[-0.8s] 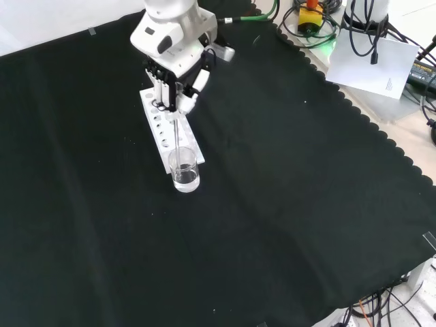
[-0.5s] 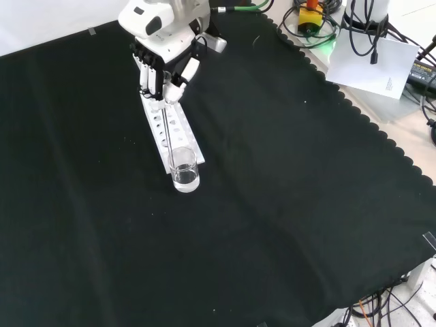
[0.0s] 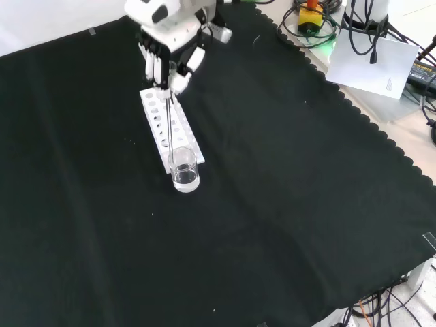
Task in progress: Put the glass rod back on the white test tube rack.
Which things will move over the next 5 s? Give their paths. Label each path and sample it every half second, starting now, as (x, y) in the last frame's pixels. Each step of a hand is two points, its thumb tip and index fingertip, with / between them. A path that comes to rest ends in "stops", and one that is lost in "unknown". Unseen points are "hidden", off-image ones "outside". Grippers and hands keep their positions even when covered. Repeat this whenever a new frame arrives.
glass rod: (170, 127) (166, 94) (153, 75) (149, 68) (147, 63) (151, 64) (155, 66) (157, 68) (154, 72) (155, 81) (155, 90)
white five-fingered robot hand: (175, 90)/(164, 95) (176, 53)/(163, 57) (163, 36)/(151, 40) (158, 30)/(146, 33) (155, 26)/(143, 28) (159, 28)/(147, 31) (163, 31)/(151, 34) (165, 35)/(153, 37) (161, 39)/(150, 42) (161, 49)/(150, 52) (159, 62)/(149, 66)

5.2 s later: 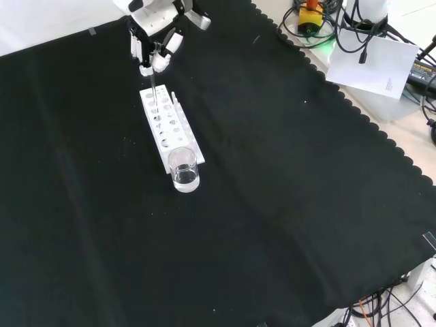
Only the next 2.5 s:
white five-fingered robot hand: (157, 68)/(147, 73) (155, 69)/(144, 74) (157, 70)/(137, 78) (159, 69)/(130, 81) (156, 63)/(124, 74) (153, 57)/(121, 66)

